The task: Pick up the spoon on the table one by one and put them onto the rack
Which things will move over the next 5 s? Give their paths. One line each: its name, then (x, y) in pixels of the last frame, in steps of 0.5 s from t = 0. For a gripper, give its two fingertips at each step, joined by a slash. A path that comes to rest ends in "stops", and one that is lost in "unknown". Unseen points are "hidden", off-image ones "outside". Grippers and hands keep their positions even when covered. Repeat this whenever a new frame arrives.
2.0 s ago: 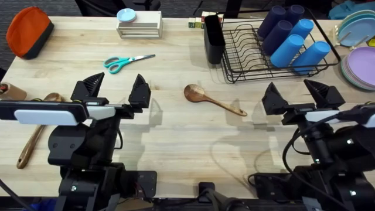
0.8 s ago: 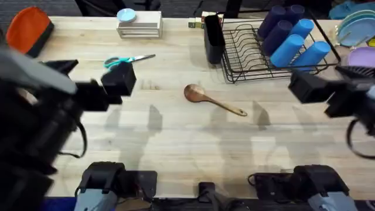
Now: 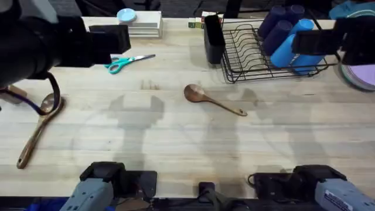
round wooden spoon: (214, 100) (214, 100) (214, 100) (214, 100) (214, 100) (214, 100) (214, 100) (214, 100) (214, 100) (212, 100) (212, 90)
robot's left gripper: (70, 33)/(116, 34) (72, 40)/(117, 41) (73, 40)/(117, 41) (71, 40)/(116, 41) (70, 40)/(116, 41) (70, 40)/(116, 41) (70, 39)/(115, 40) (70, 39)/(115, 40) (70, 39)/(115, 40) (70, 39)/(115, 40) (69, 35)/(115, 35)
robot's right gripper: (297, 39)/(336, 39) (252, 60)/(282, 46) (224, 79)/(247, 58) (222, 82)/(242, 60) (211, 101)/(220, 76) (205, 110)/(212, 89) (204, 112)/(210, 91) (206, 112)/(210, 91) (207, 107)/(209, 95) (207, 101)/(207, 100) (210, 95)/(210, 95)

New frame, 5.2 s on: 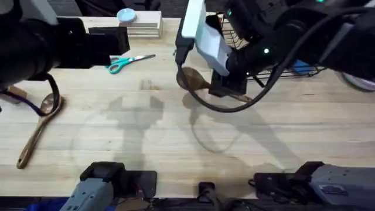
round wooden spoon: (212, 86) (212, 39) (215, 8) (213, 6) (211, 12) (210, 19) stops
robot's left gripper: (69, 35)/(115, 35) (68, 32)/(114, 33) (68, 32)/(114, 32) (68, 32)/(114, 32) (68, 32)/(114, 32) (68, 32)/(114, 32) (68, 32)/(114, 32) (68, 32)/(114, 32) (65, 43)/(110, 43) (17, 66)/(70, 61) (3, 90)/(53, 84)
robot's right gripper: (208, 86)/(208, 86) (202, 38)/(202, 37) outside outside outside (206, 9)/(206, 9) (199, 16)/outside (204, 15)/outside (228, 35)/(255, 12) (246, 30)/(280, 4) (247, 30)/(281, 3)

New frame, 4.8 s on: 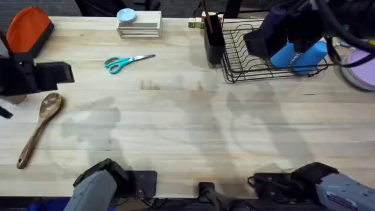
long oval wooden spoon: (40, 128) (40, 128) (40, 128) (40, 128) (40, 128) (40, 128) (40, 128) (40, 128) (40, 128) (42, 125) (45, 120)
robot's left gripper: (6, 82)/(58, 77) (3, 93)/(52, 88) outside/(41, 105) (9, 116)/(46, 115) (4, 120)/(43, 118) (23, 122)/(55, 122) (29, 120)/(58, 121) (31, 121)/(59, 121) (42, 119)/(49, 119) (46, 119)/(47, 119) (47, 118)/(47, 118)

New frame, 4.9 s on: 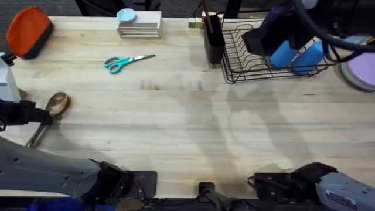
long oval wooden spoon: (43, 125) (54, 98) (63, 76) hidden hidden (200, 3) (223, 9) (229, 17) (228, 22) (224, 24) (220, 24)
robot's left gripper: (46, 119)/(47, 119) (40, 103)/(41, 103) (80, 67)/(80, 67) (134, 30)/(134, 30) outside outside outside (241, 12)/(241, 12) (229, 28)/(229, 28) (219, 23)/(237, 35) (214, 27)/(233, 39)
robot's right gripper: (247, 28)/(281, 1) (248, 28)/outside (257, 22)/outside (269, 21)/outside (275, 23)/outside stops

